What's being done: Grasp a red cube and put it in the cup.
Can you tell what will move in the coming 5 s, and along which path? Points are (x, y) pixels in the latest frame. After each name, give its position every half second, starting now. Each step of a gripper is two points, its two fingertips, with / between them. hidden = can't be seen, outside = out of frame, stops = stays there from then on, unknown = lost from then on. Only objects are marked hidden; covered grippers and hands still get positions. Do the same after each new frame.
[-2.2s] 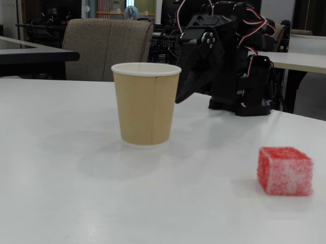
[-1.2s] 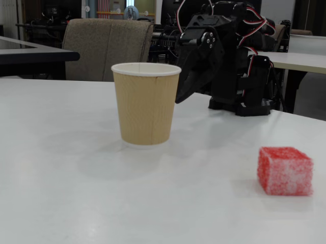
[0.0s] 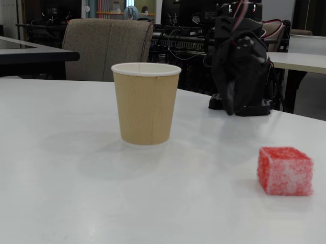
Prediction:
red foam cube: (285, 171) (285, 171) (285, 171) (285, 171) (285, 171) (285, 171) (285, 171) (285, 171) (285, 171) (286, 179) (286, 179)
gripper: (231, 118)/(231, 118) (247, 119)/(247, 119) (250, 128)/(250, 128) (252, 128)/(255, 128) (254, 139)/(260, 139) (243, 159)/(262, 160) (249, 161)/(294, 163) (255, 168)/(301, 170) (230, 165)/(277, 169) (224, 176)/(276, 181) (241, 178)/(293, 182)

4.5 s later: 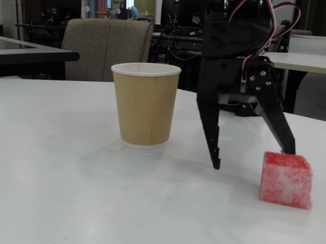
red foam cube: (286, 179) (286, 179) (284, 180) (277, 181) (258, 181) (232, 164) (217, 122) (216, 78) (199, 44) (176, 33) (162, 31)
gripper: (224, 176)/(276, 181) (241, 178)/(293, 182) (247, 177)/(301, 181) (238, 191)/(297, 196) (230, 198)/(268, 201) (214, 194)/(239, 197) (201, 143)/(224, 146) (200, 81)/(223, 84) (185, 46)/(206, 49) (162, 42)/(180, 44) (143, 30)/(159, 32)

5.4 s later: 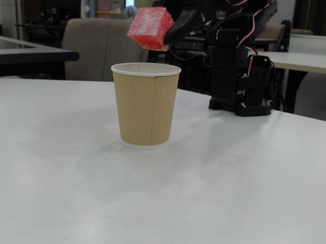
gripper: (136, 28)/(149, 30) (133, 38)/(145, 40) (134, 40)/(165, 45) (131, 41)/(160, 46) (117, 26)/(117, 26) (123, 27)/(123, 27) (146, 64)/(146, 64) (179, 99)/(179, 99) (175, 89)/(175, 89) (180, 110)/(180, 110) (179, 110)/(179, 109)

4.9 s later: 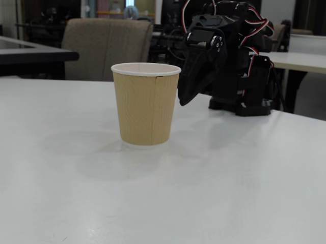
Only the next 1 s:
gripper: (179, 110)/(179, 109) (175, 108)/(175, 108) (173, 107)/(173, 107)

